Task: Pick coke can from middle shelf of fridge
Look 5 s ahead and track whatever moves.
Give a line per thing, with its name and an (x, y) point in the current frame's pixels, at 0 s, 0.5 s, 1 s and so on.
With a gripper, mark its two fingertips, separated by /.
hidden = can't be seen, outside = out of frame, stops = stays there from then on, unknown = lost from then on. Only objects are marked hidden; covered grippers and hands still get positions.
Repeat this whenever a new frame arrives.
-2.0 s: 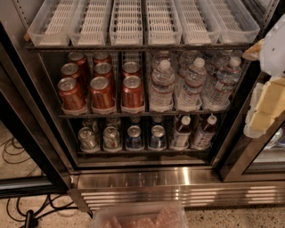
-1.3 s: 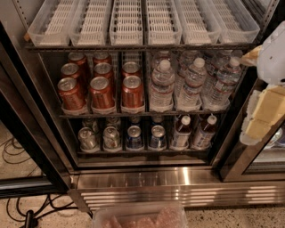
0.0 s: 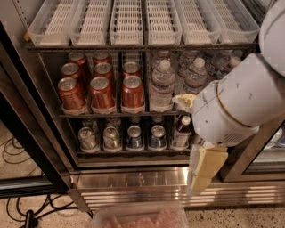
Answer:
robot gripper with yellow fingers: (173, 99)/(191, 194) (162, 113)/(163, 206) (147, 114)/(134, 199) (137, 107)/(114, 186) (138, 104)/(111, 181) (137, 103)/(103, 176) (132, 104)/(84, 166) (128, 101)/(71, 154) (126, 100)/(67, 150) (124, 103)/(71, 145) (122, 104)/(75, 140)

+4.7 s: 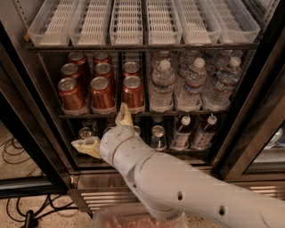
robot gripper with yellow fingers: (123, 103)/(72, 143) (121, 104)/(76, 138) (119, 105)/(80, 134) (117, 105)/(83, 132) (117, 103)/(79, 130) (117, 100)/(76, 126) (117, 99)/(76, 122) (116, 99)/(77, 118) (115, 98)/(80, 116) (115, 96)/(81, 112) (113, 92)/(82, 106)

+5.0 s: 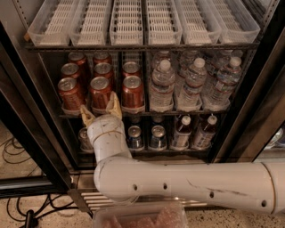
red coke can: (102, 93) (102, 93) (102, 93) (101, 93) (101, 93) (100, 93) (99, 92) (97, 91) (101, 90) (112, 93) (127, 101)
red coke can: (105, 79) (105, 79) (105, 79) (105, 79) (105, 79) (105, 79) (105, 79) (104, 80) hidden hidden (102, 93)
red coke can: (103, 66) (103, 66) (103, 66) (103, 66) (103, 66) (103, 66) (103, 66) (103, 67) (103, 71) (102, 75) (102, 79)
robot gripper with yellow fingers: (113, 92)/(82, 106) (114, 88)/(84, 100) (115, 86)/(85, 98) (115, 85)/(85, 97) (114, 85)/(86, 96) (113, 85)/(87, 96) (112, 83)/(85, 94) (109, 81)/(81, 91) (112, 79)/(84, 91) (122, 79)/(95, 95) (136, 85)/(112, 104)

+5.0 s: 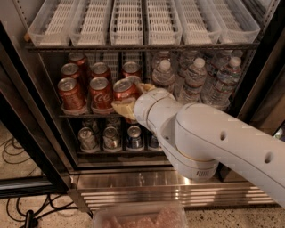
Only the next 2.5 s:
red coke can: (127, 101) (130, 101) (134, 102) (135, 111) (137, 119) (123, 131)
robot gripper with yellow fingers: (136, 85)/(112, 104) (139, 85)/(115, 104) (142, 85)/(118, 104) (143, 94)/(120, 114) (145, 101)/(123, 125) (129, 110)/(110, 140)

